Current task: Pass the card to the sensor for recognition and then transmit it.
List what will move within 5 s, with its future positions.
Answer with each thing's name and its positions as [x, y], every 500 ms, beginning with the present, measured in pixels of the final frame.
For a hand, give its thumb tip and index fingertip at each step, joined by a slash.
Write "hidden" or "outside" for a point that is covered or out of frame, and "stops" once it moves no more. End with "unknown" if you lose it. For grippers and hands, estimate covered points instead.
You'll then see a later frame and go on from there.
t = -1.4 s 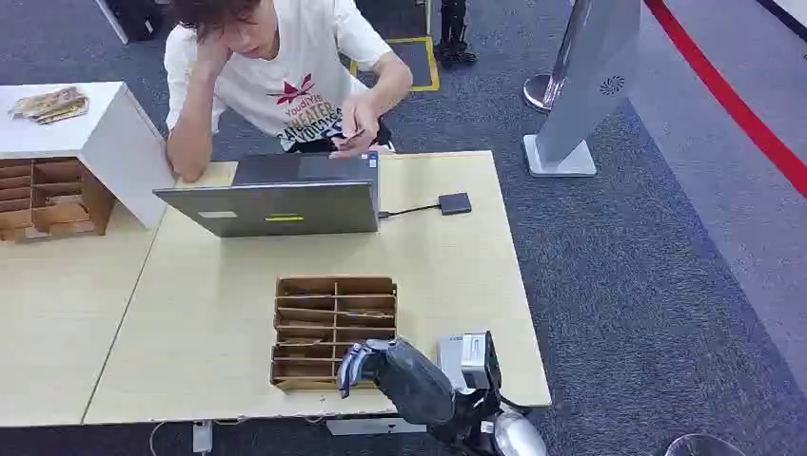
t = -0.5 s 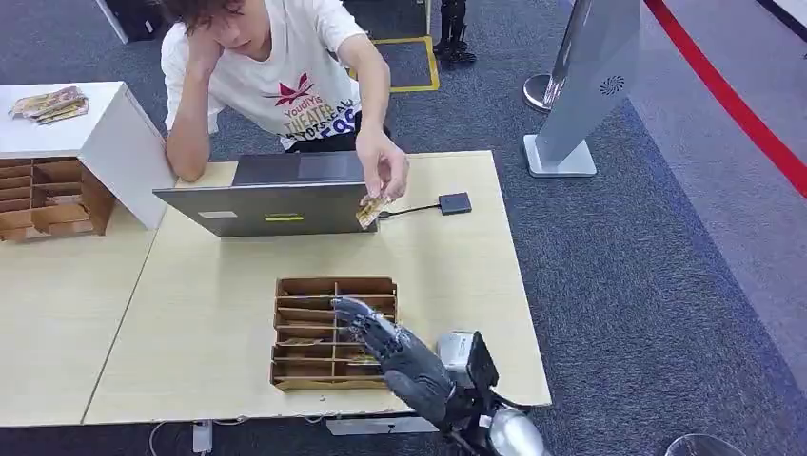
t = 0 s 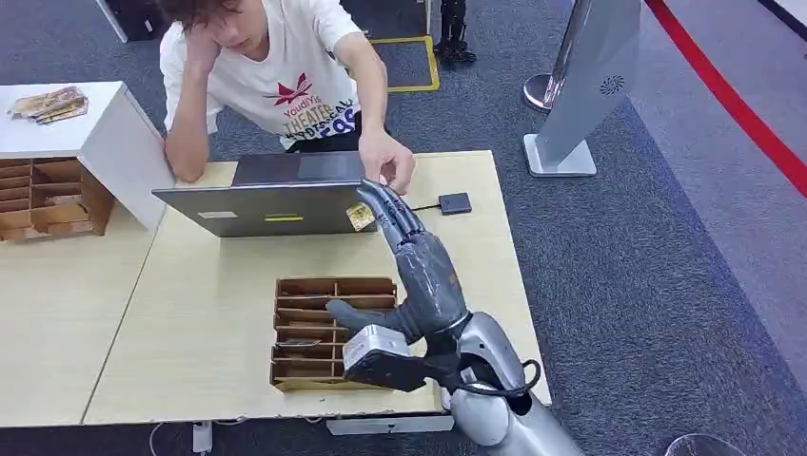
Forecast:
yellow printed card: [364, 214] [353, 221] [342, 228] [340, 228] [343, 225] [347, 222] [351, 229] [358, 231] [400, 258] [441, 286] [473, 311]
robot hand: [328, 305]/[357, 189] [335, 276]/[334, 184] [342, 247]/[312, 178] [345, 234]/[310, 186] [347, 232]/[324, 201] [348, 231]/[337, 217] [351, 236]/[342, 223] [369, 231]/[367, 215] [410, 259]/[407, 245] [450, 288]/[447, 275] [478, 314]/[477, 301]
human hand on the right: [373, 193]/[387, 195] [367, 191]/[381, 195] [362, 190]/[376, 195] [362, 191]/[376, 197] [366, 195]/[381, 199] [369, 199]/[386, 202] [271, 154]/[270, 163] [252, 156]/[265, 178] stops
human hand on the left: [199, 30]/[206, 18] [200, 30]/[206, 18] [200, 30]/[207, 18] [201, 30]/[208, 18] [203, 30]/[210, 18] [204, 30]/[212, 18] [211, 38]/[226, 28] [211, 39]/[227, 29] [209, 36]/[220, 25] [208, 33]/[213, 22] [208, 30]/[209, 20]

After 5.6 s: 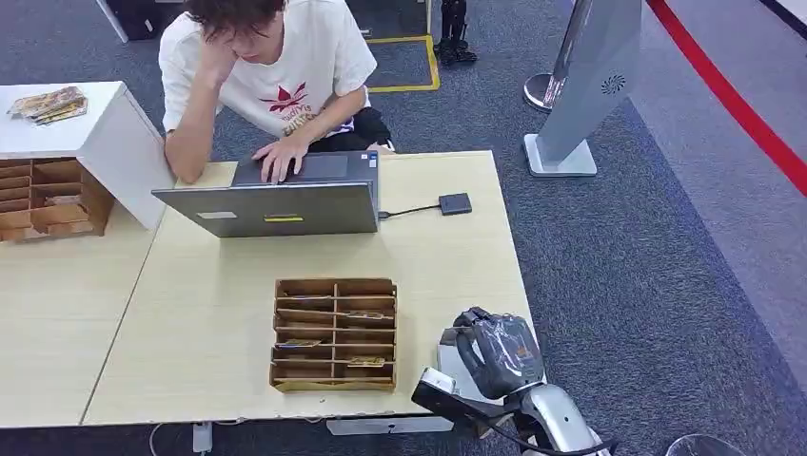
yellow printed card: [463, 336] [469, 340] [475, 341] [476, 343] [475, 347] [472, 349] [470, 351] [472, 355] [465, 355] [459, 354] [456, 350]
robot hand: [463, 338]/[459, 325] [468, 339]/[463, 327] [475, 339]/[469, 327] [476, 341]/[470, 330] [475, 346]/[468, 333] [473, 349]/[465, 334] [472, 351]/[463, 335] [473, 358]/[464, 340] [464, 358]/[455, 341] [459, 357]/[450, 341] [456, 353]/[448, 336]

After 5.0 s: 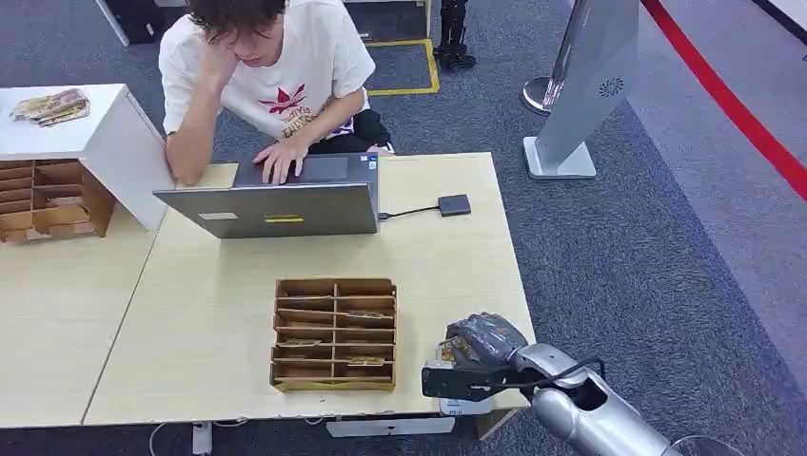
human hand on the right: [253, 161]/[265, 181] [253, 161]/[265, 183] [252, 161]/[265, 183] [250, 157]/[264, 184] [251, 161]/[265, 184] [251, 161]/[265, 184] [252, 160]/[265, 184] [281, 131]/[288, 145] [366, 146]/[381, 151] [385, 152]/[401, 155] [383, 152]/[399, 156]

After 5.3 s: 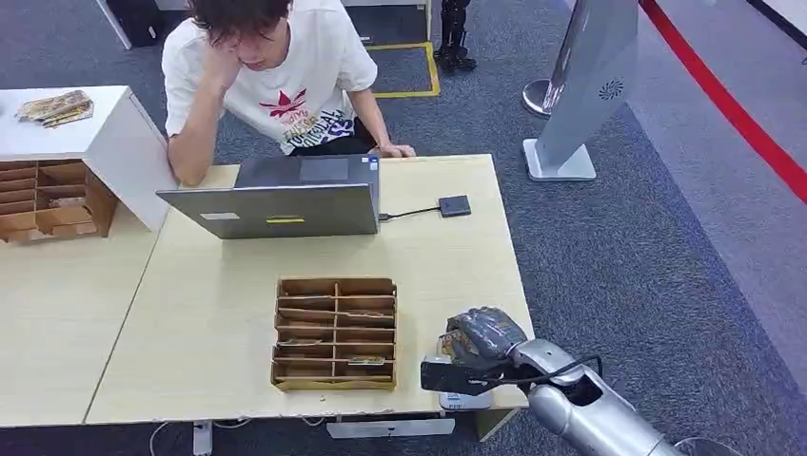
yellow printed card: [456, 344] [443, 301] [423, 266] [395, 235] [367, 199] [351, 171] [402, 168] [426, 173] [421, 179] [417, 181] [412, 184]
robot hand: [455, 344]/[448, 329] [451, 300]/[446, 287] [436, 266]/[431, 254] [406, 234]/[400, 221] [375, 200]/[369, 184] [348, 182]/[342, 152] [305, 270]/[294, 180] [278, 329]/[269, 236] [293, 337]/[285, 267] [317, 334]/[308, 280] [340, 331]/[332, 292]
human hand on the right: [382, 152]/[398, 156] [381, 152]/[398, 155] [383, 138]/[394, 150] [377, 136]/[384, 151] [366, 147]/[375, 158] [359, 155]/[370, 163] [399, 167]/[411, 169] [420, 177]/[428, 178] [415, 181]/[423, 182] [410, 184]/[419, 186] [406, 186]/[415, 189]
human hand on the left: [216, 43]/[233, 34] [211, 41]/[227, 31] [206, 38]/[215, 28] [202, 37]/[205, 26] [199, 37]/[200, 26] [197, 37]/[196, 26] [200, 38]/[201, 26] [207, 41]/[217, 31] [210, 43]/[226, 34] stops

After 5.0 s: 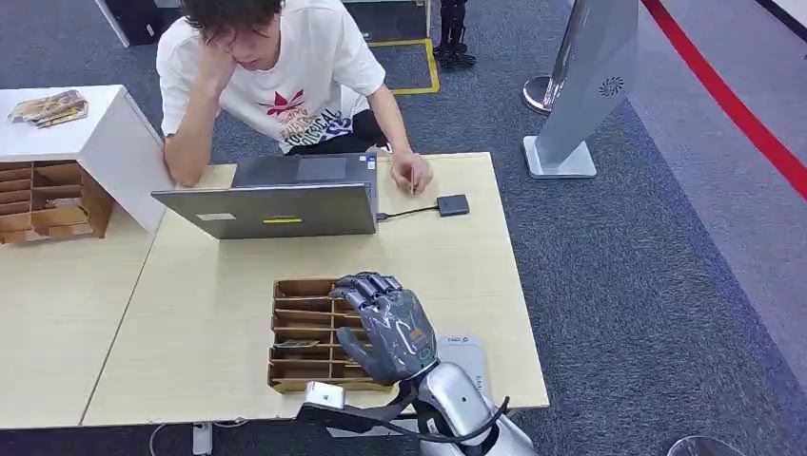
robot hand: [340, 331]/[332, 292] [346, 330]/[338, 296] [351, 328]/[345, 300] [357, 326]/[352, 304] [360, 324]/[354, 304] [363, 323]/[358, 303] [367, 323]/[360, 300] [369, 324]/[362, 298] [370, 323]/[364, 300] stops

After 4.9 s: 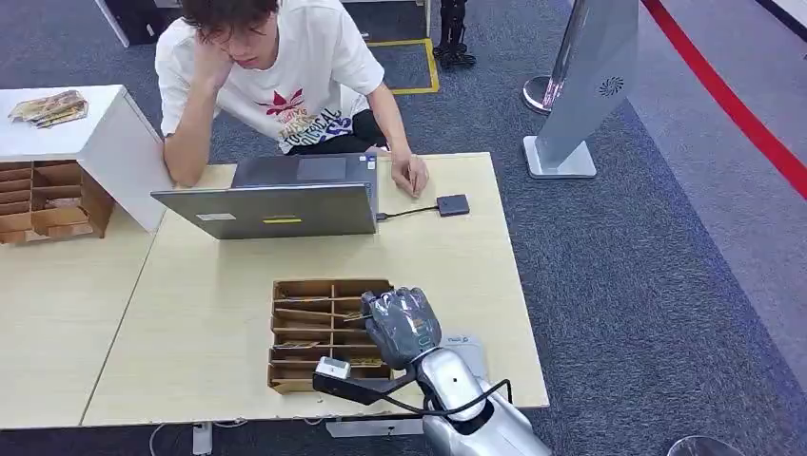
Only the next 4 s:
green and yellow printed card: [364, 316] [364, 304] [384, 269] [411, 231] [397, 200] [383, 169] [375, 144] [394, 159] [404, 176]
robot hand: [368, 321]/[364, 306] [370, 310]/[366, 296] [398, 278]/[391, 264] [428, 242]/[419, 227] [407, 210]/[400, 194] [387, 178]/[382, 161] [359, 178]/[353, 139] [298, 234]/[308, 162] [273, 272]/[242, 236]
human hand on the right: [410, 189]/[417, 191] [410, 188]/[418, 190] [411, 184]/[426, 185] [405, 174]/[427, 175] [385, 165]/[405, 165] [366, 156]/[383, 156] [363, 145]/[373, 149] [390, 161]/[397, 169] [399, 177]/[408, 183]
human hand on the left: [207, 40]/[221, 30] [206, 40]/[220, 30] [205, 40]/[218, 30] [202, 39]/[211, 28] [197, 38]/[200, 27] [191, 37]/[188, 26] [187, 37]/[180, 25] [190, 37]/[185, 25] [196, 37]/[193, 27]

